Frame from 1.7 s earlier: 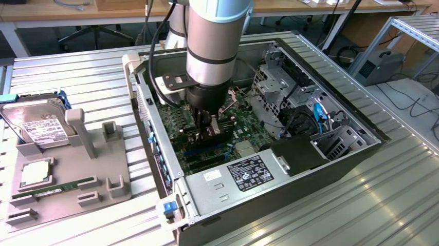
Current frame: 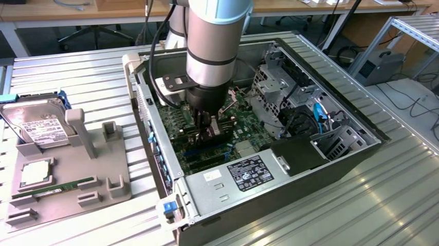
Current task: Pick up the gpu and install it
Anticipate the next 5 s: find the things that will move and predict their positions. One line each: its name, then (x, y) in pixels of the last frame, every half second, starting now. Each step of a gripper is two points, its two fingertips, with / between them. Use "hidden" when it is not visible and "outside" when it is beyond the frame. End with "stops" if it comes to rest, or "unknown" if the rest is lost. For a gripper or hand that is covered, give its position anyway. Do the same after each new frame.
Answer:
gripper: (199, 136)/(201, 142) (199, 136)/(202, 142) (198, 134)/(203, 144) (198, 129)/(203, 139) (199, 126)/(204, 136) (207, 129)/(207, 130) (211, 128)/(212, 128) (212, 128)/(212, 128) (212, 128)/(212, 128) (205, 130)/(205, 130) (202, 131)/(202, 132)

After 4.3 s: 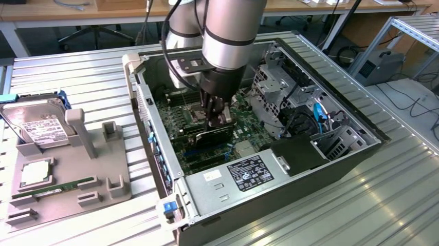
gripper: (208, 129)/(208, 129) (203, 131)/(203, 131) (201, 132)/(201, 133) (200, 133)/(200, 134) (200, 134)/(200, 134) (200, 134)/(200, 134) (200, 134)/(200, 135) (200, 135)/(200, 135) stops

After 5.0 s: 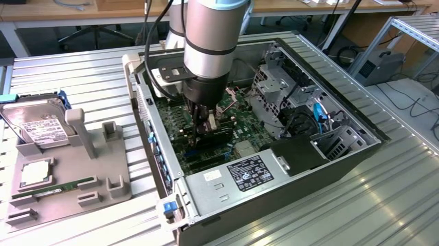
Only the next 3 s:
gripper: (196, 136)/(196, 136) (197, 135)/(197, 135) (201, 133)/(201, 134) (208, 132)/(208, 132) (212, 131)/(212, 131) stops

